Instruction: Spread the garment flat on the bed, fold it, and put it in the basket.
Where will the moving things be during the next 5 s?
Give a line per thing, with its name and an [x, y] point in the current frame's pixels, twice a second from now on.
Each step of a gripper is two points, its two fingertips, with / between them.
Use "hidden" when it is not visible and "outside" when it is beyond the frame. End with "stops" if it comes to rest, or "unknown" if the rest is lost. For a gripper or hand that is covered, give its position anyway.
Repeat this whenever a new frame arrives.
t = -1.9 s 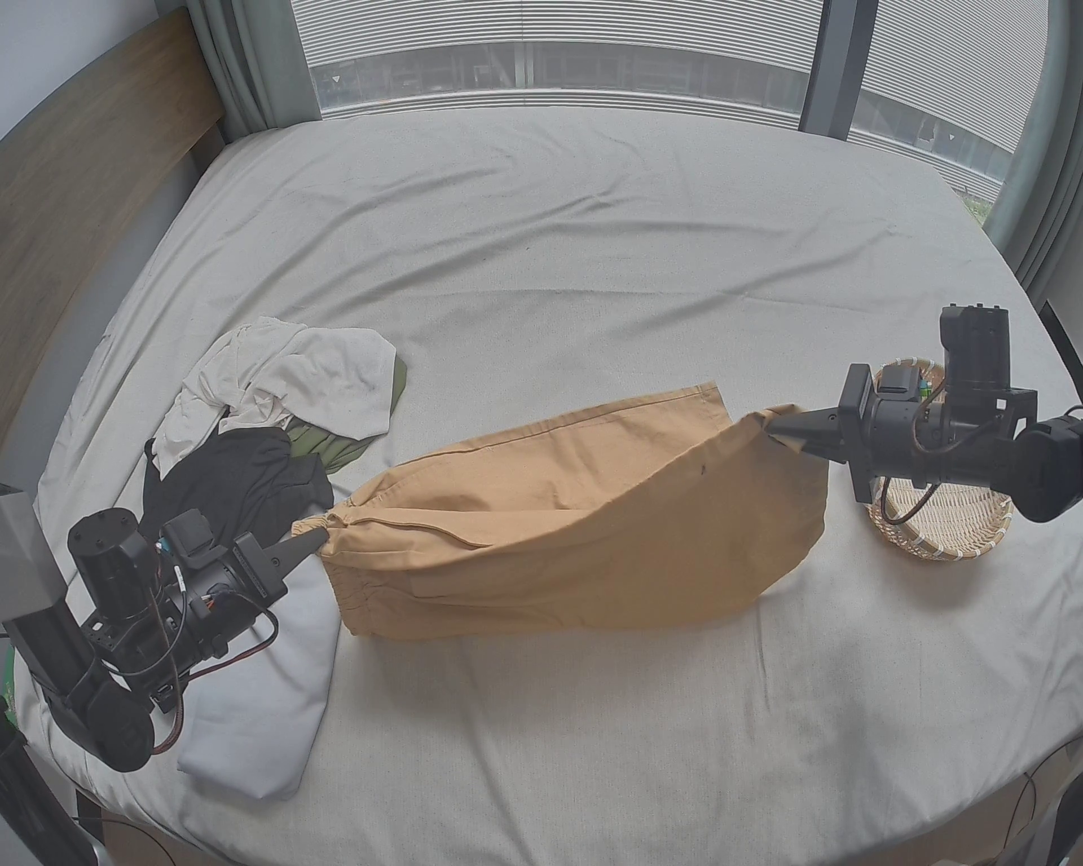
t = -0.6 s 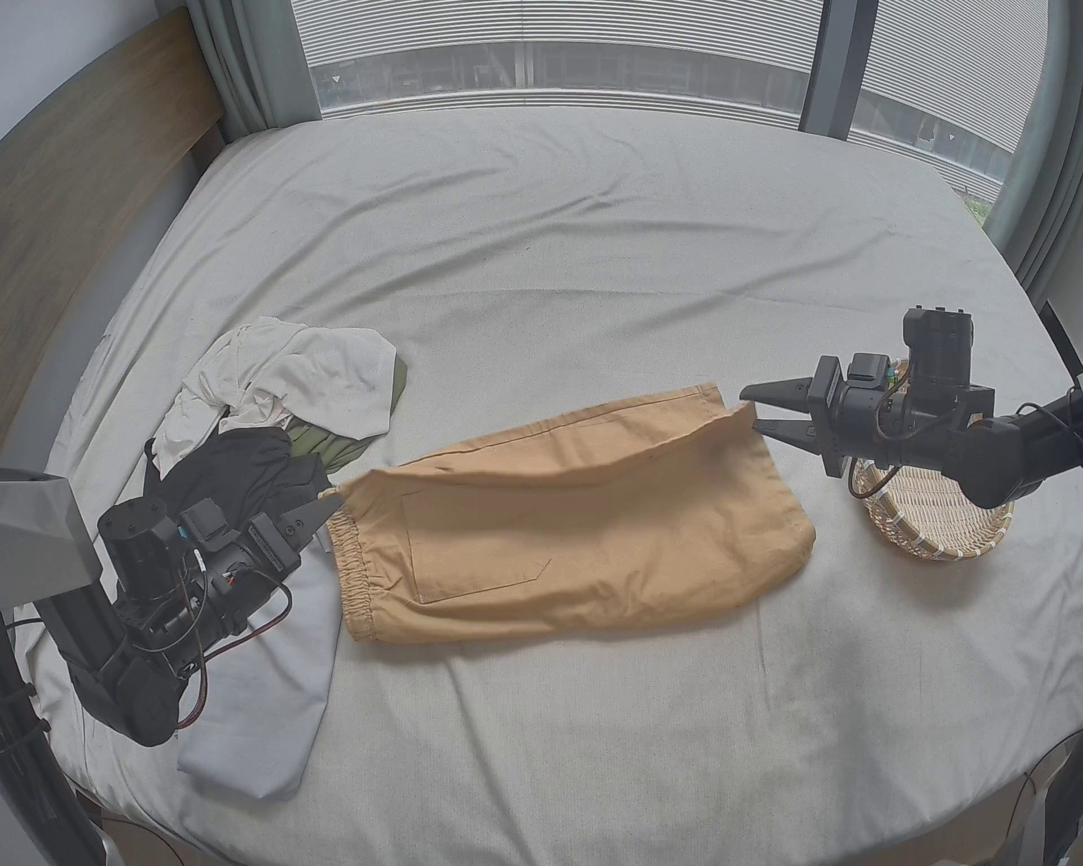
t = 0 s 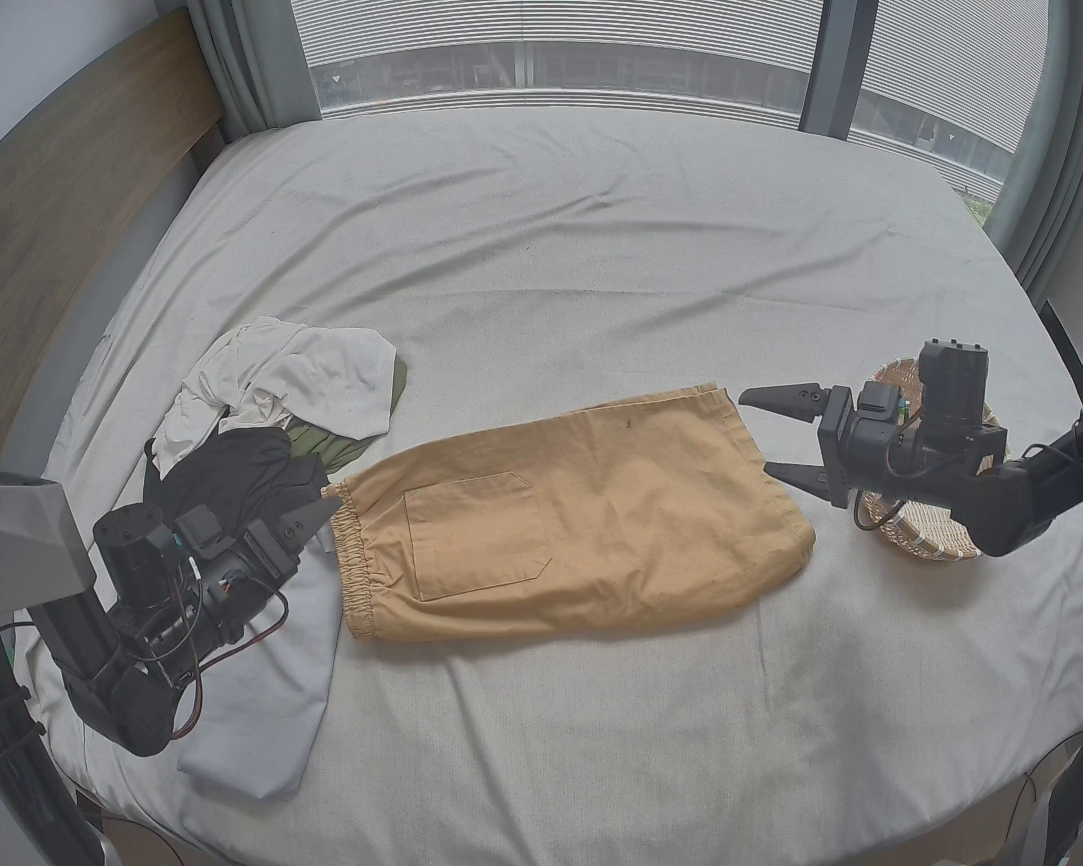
tan shorts: [575, 523] [575, 523] [575, 523] [575, 523] [575, 523] [575, 523] [574, 523] [587, 540] [616, 578] [623, 583] [626, 587]
robot's left gripper: [304, 551]/[342, 510] [323, 613]/[368, 602] [332, 627]/[380, 622] [332, 631]/[381, 627] [329, 627]/[379, 622] [326, 619]/[377, 612] [316, 610]/[367, 598] [318, 614]/[369, 600] [331, 618]/[382, 604] [342, 625]/[393, 611] [343, 628]/[395, 614]
robot's right gripper: [746, 400]/[771, 464] [763, 483]/[793, 538] [749, 547]/[793, 583] [736, 553]/[785, 588] [716, 516]/[760, 558] [704, 505]/[746, 547] [716, 533]/[718, 535] [743, 570]/[746, 571] [782, 620]/[785, 621] [772, 622]/[803, 632] [812, 597]/[866, 620]

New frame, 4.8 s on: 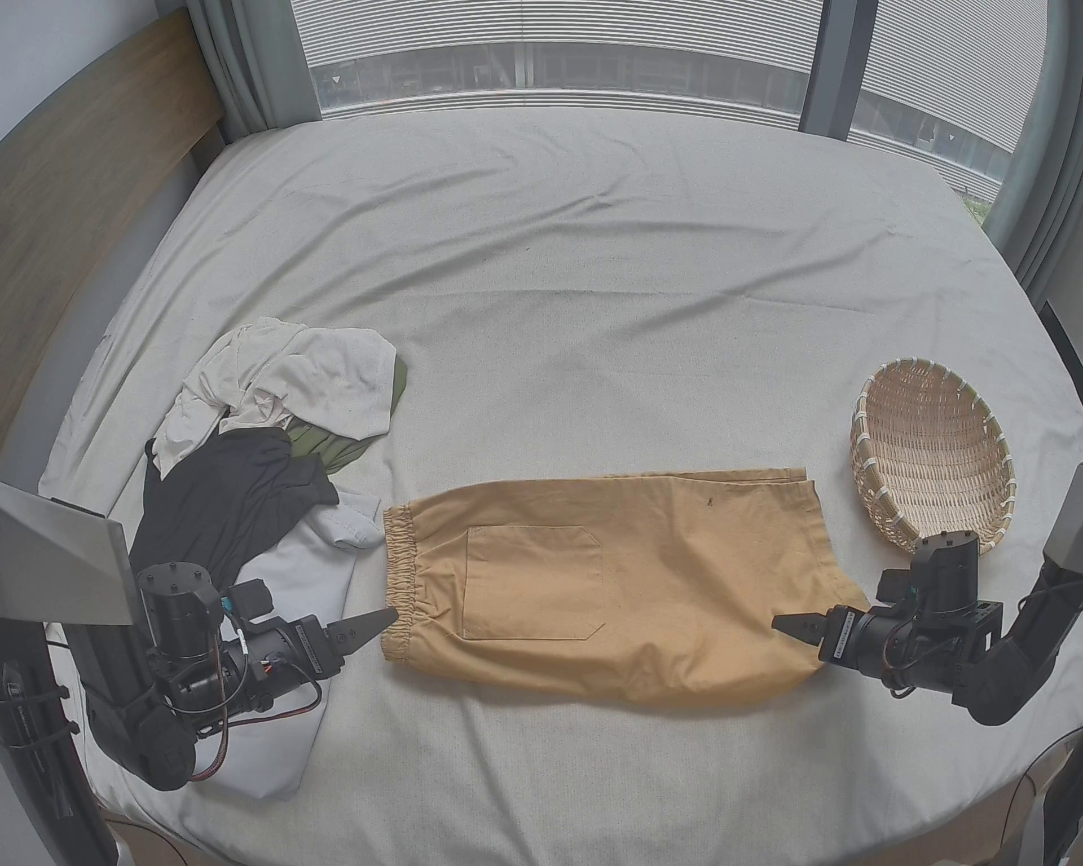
tan shorts: [626, 587] [626, 588] [626, 589] [626, 589] [619, 589] [608, 590] [576, 597] [539, 603] [516, 604] [535, 605] [572, 603]
robot's left gripper: [342, 627]/[393, 613] [350, 628]/[402, 615] [373, 630]/[426, 619] [404, 614]/[453, 596] [435, 588]/[450, 581] [405, 584]/[412, 581] [360, 593]/[366, 590] [323, 596]/[329, 592] [286, 588]/[291, 583] [378, 574]/[384, 572] [486, 568]/[494, 567]
robot's right gripper: [782, 614]/[838, 633] [835, 561]/[883, 587] [823, 515]/[868, 538] [823, 502]/[867, 524] [820, 513]/[863, 533] [819, 520]/[863, 539] [809, 533]/[854, 550] [804, 534]/[849, 550] [796, 531]/[842, 547] [781, 545]/[828, 558] [781, 546]/[828, 560]

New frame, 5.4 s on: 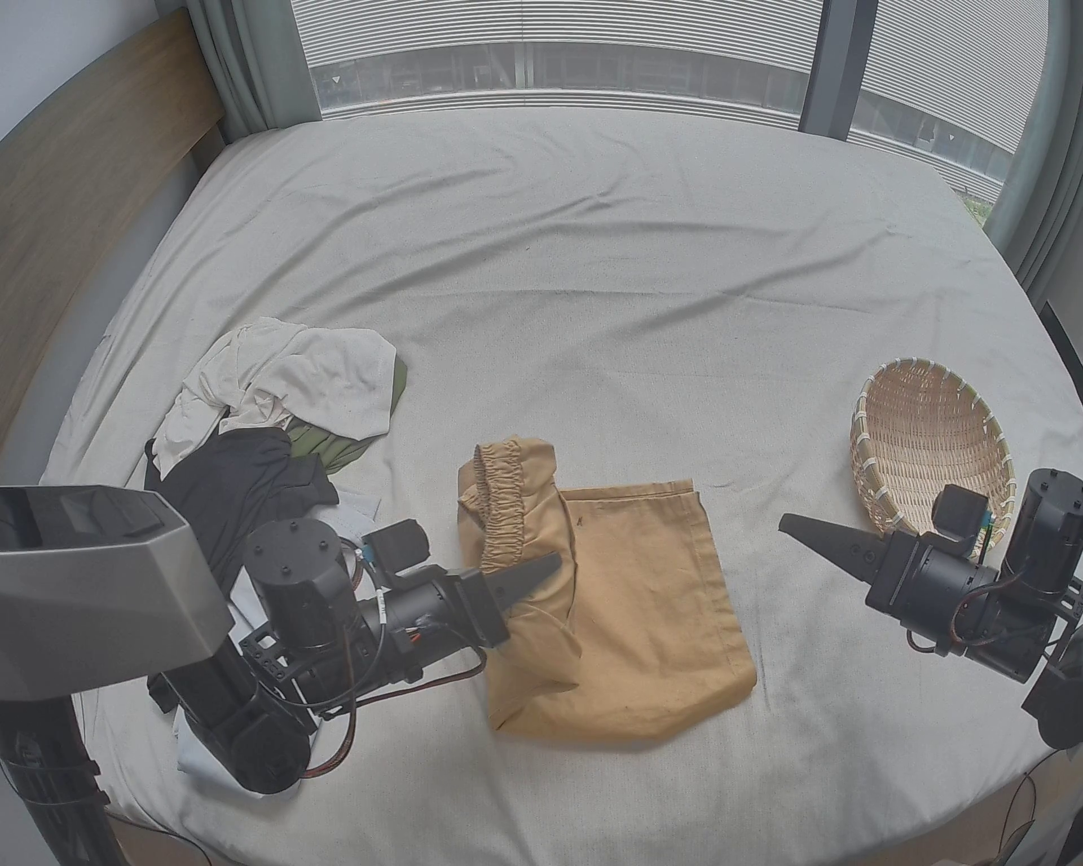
tan shorts: [599, 600] [611, 597] [618, 604] [618, 607] [631, 609] stops
robot's left gripper: [553, 556]/[561, 556] [626, 552]/[634, 550] [648, 570]/[658, 569] [626, 572]/[690, 563] [620, 563]/[689, 556] [532, 584]/[605, 586] [386, 601]/[453, 607] [329, 581]/[389, 592] [322, 587]/[381, 598] stops
robot's right gripper: [788, 513]/[826, 539] [794, 488]/[825, 521] [790, 489]/[822, 521] [778, 505]/[813, 535] [766, 518]/[803, 546] [751, 561]/[793, 584] [732, 661]/[787, 674] [713, 672]/[771, 685] [696, 674]/[753, 686] [678, 650]/[736, 664] [688, 647]/[713, 652]

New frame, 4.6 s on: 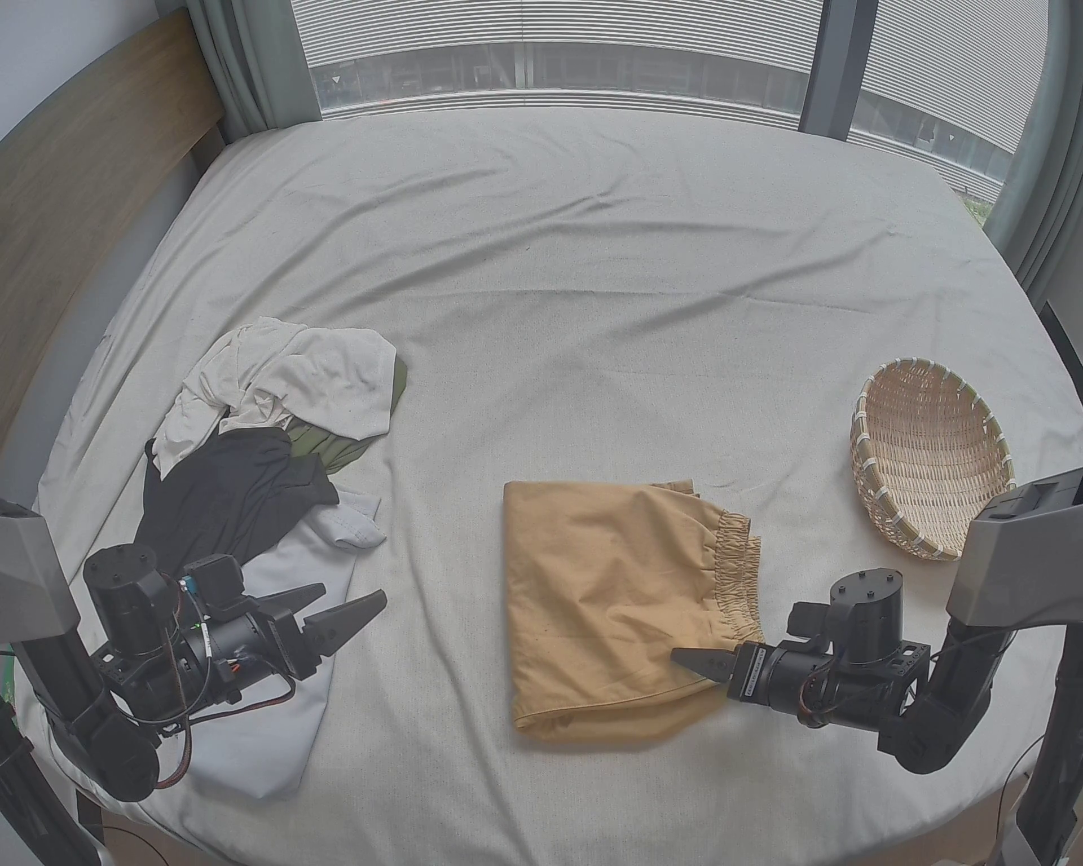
tan shorts: [631, 607] [632, 600] [633, 593] [645, 576] [660, 549] [712, 497] [786, 447] [840, 422] [880, 416] [911, 413] [908, 432]
robot's left gripper: [322, 586]/[381, 597] [325, 589]/[383, 600] [326, 590]/[385, 602] [330, 588]/[396, 624] [324, 582]/[391, 625] [327, 589]/[395, 633] [327, 591]/[395, 635] [329, 594]/[396, 638] stops
robot's right gripper: [674, 648]/[731, 661] [696, 648]/[705, 650] [697, 606]/[705, 607] [704, 558]/[711, 558] [723, 506]/[729, 505] [769, 465]/[776, 463] [845, 402]/[853, 401] [919, 362]/[927, 362] [957, 368]/[965, 369] [972, 407]/[980, 408] [960, 407]/[1013, 414]

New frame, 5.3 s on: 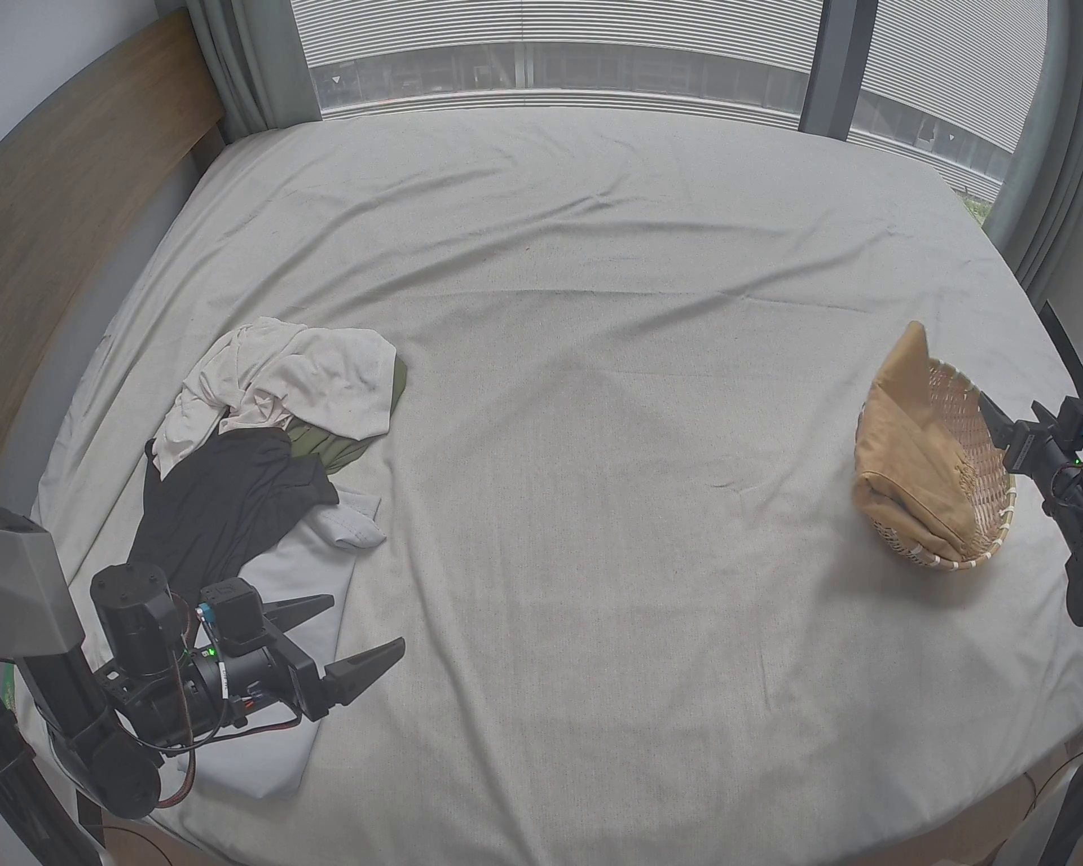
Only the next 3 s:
robot's left gripper: [332, 599]/[400, 643] [334, 594]/[402, 639] [268, 528]/[335, 575] [199, 605]/[263, 656] [141, 732]/[200, 805] [72, 723]/[136, 774] [39, 715]/[108, 748]
robot's right gripper: [984, 390]/[1035, 400] [881, 419]/[940, 410] [855, 514]/[913, 471] [944, 619]/[991, 560] [1018, 706]/[1064, 647] [1024, 708]/[1074, 677] [1024, 717]/[1078, 682]

